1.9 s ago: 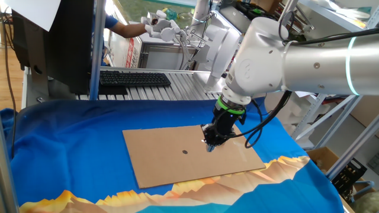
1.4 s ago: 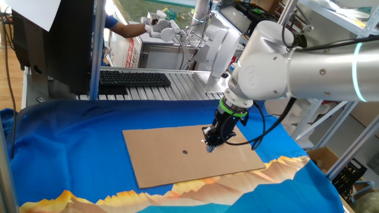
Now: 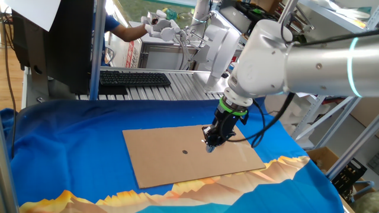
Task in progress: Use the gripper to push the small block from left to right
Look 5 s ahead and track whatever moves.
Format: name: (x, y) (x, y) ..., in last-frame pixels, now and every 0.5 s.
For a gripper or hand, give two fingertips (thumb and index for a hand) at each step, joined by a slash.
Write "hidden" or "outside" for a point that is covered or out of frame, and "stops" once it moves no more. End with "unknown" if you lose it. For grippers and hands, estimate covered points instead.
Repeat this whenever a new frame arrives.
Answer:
black robot gripper: (208, 151)/(210, 152) (207, 151)/(209, 152) (207, 151)/(209, 152) (207, 151)/(210, 152) (207, 151)/(210, 152) (207, 151)/(210, 152) (207, 151)/(210, 152) (207, 152)/(209, 153) (207, 153)/(210, 153) (206, 147)/(208, 149) (210, 127)/(212, 127)
white-gloved human hand: (155, 21)/(159, 17) (154, 17)/(158, 12) (154, 17)/(158, 12) (154, 16)/(158, 12) (152, 23)/(157, 18) (151, 31)/(155, 26) (149, 39)/(153, 34) (149, 39)/(153, 34) (149, 39)/(153, 34) (150, 34)/(155, 29) (155, 24)/(160, 20)

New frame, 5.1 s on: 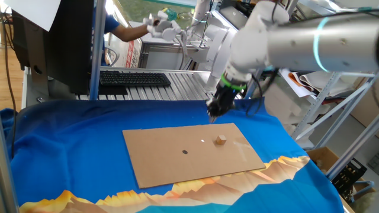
black robot gripper: (210, 122)/(213, 123) (216, 107)/(218, 108) (224, 104)/(226, 105) (231, 104)/(233, 105) (230, 102)/(233, 103) (229, 101)/(231, 102) (228, 101)/(231, 102) (228, 99)/(231, 101) (229, 95)/(232, 96) stops
white-gloved human hand: (156, 22)/(161, 18) (161, 22)/(166, 17) (165, 27)/(170, 22) (166, 27)/(171, 22) (166, 25)/(170, 21) (165, 25)/(170, 21) (164, 25)/(169, 21) (164, 25)/(169, 20) (165, 24)/(169, 19) (164, 24)/(169, 19) (160, 22)/(165, 17)

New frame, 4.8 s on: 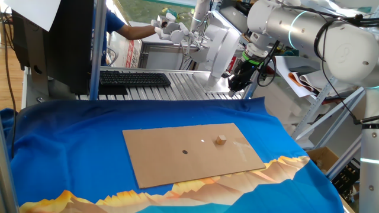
black robot gripper: (229, 96)/(232, 97) (229, 96)/(232, 97) (229, 96)/(232, 96) (230, 98)/(233, 99) (233, 100)/(235, 101) (236, 108)/(239, 109) (237, 111)/(239, 112) (237, 111)/(239, 112) (238, 112)/(241, 114) (239, 115)/(242, 117) (239, 116)/(241, 117)
white-gloved human hand: (163, 24)/(169, 19) (154, 18)/(159, 14) (144, 15)/(149, 11) (146, 17)/(151, 12) (148, 21)/(153, 16) (149, 24)/(155, 19) (150, 26)/(155, 21) (150, 26)/(155, 21) stops

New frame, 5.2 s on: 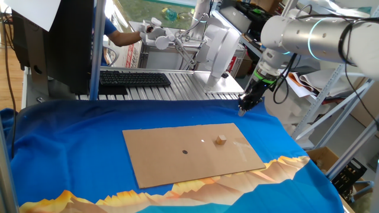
black robot gripper: (239, 115)/(241, 117) (237, 118)/(239, 120) (236, 120)/(239, 121) (236, 120)/(239, 121) (237, 119)/(239, 120) (235, 120)/(237, 121) (231, 124)/(233, 125) (229, 128)/(232, 129) (229, 132)/(232, 133) (228, 133)/(231, 135) (227, 135)/(229, 136)
white-gloved human hand: (149, 29)/(155, 24) (149, 32)/(154, 26) (149, 24)/(155, 18) (150, 9)/(156, 4) (152, 4)/(158, 0) (151, 4)/(157, 1) (150, 9)/(155, 4) (150, 15)/(156, 9) (150, 17)/(156, 11) stops

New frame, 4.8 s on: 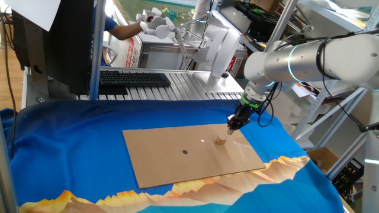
small wooden block: (221, 140) (221, 140) (221, 140) (221, 140) (221, 140) (218, 140) (215, 140) (213, 141) (211, 141) stops
black robot gripper: (227, 134)/(230, 135) (226, 136)/(229, 137) (225, 138)/(228, 140) (224, 140)/(227, 142) (224, 141)/(226, 142) (221, 142)/(224, 142) (219, 142)/(222, 143) (217, 143)/(220, 144) (215, 143)/(218, 144) stops
white-gloved human hand: (150, 19)/(156, 13) (149, 21)/(155, 15) (148, 23)/(154, 17) (147, 24)/(153, 19) (147, 25)/(153, 19) (144, 25)/(150, 19) (142, 24)/(148, 19) (140, 25)/(147, 19) (138, 24)/(144, 19) stops

